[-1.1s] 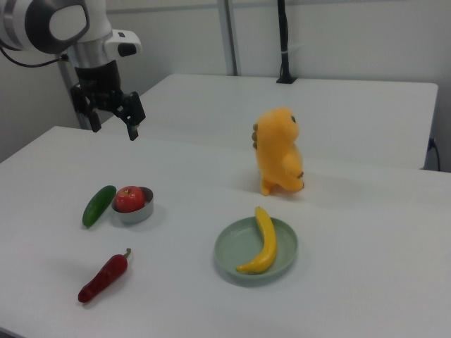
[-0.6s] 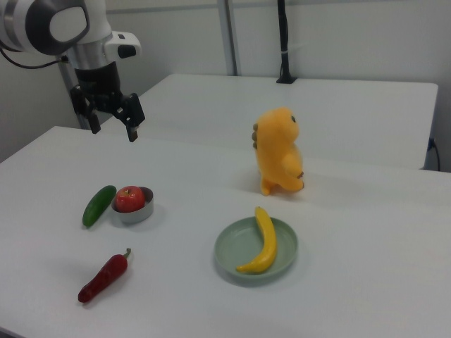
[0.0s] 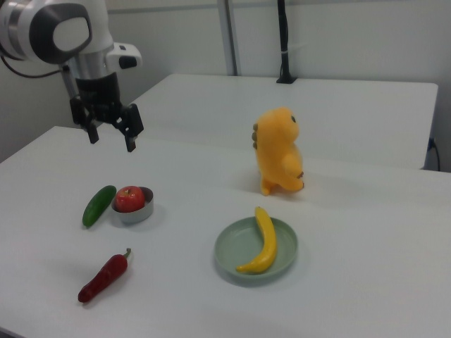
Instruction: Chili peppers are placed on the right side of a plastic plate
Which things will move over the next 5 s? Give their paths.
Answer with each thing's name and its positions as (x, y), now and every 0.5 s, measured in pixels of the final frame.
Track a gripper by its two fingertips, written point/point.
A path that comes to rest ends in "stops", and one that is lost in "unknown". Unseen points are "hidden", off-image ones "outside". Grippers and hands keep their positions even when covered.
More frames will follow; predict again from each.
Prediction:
red chili pepper: (105, 277) (105, 277) (105, 277) (105, 277) (105, 277) (105, 278) (105, 278) (106, 272) (116, 224) (156, 211) (199, 200)
gripper: (131, 151)/(98, 144) (100, 189)/(63, 184) (97, 239)/(61, 232) (111, 268)/(77, 261) (125, 271)/(94, 264) (125, 274)/(101, 269) (121, 278)/(105, 274) (122, 273)/(108, 270) (132, 226)/(118, 223) (149, 169)/(134, 165) (200, 163)/(184, 159)

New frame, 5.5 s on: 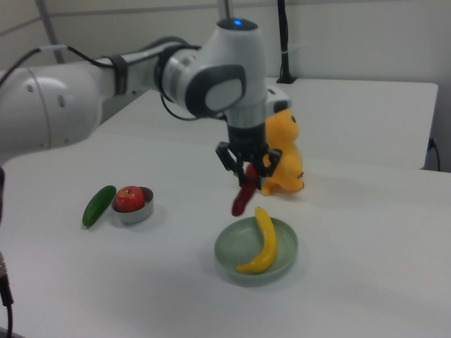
red chili pepper: (247, 189) (279, 221) (312, 252) (320, 260) (320, 262) (317, 262) stops
gripper: (261, 188)/(245, 186) (303, 223)/(285, 223) (329, 250)/(312, 249) (330, 256)/(311, 256) (341, 249)/(301, 249) (326, 215)/(285, 210) (261, 160)/(224, 144) (173, 118)/(145, 98) (123, 123)/(98, 108) (129, 135)/(97, 126) (150, 138)/(117, 134)

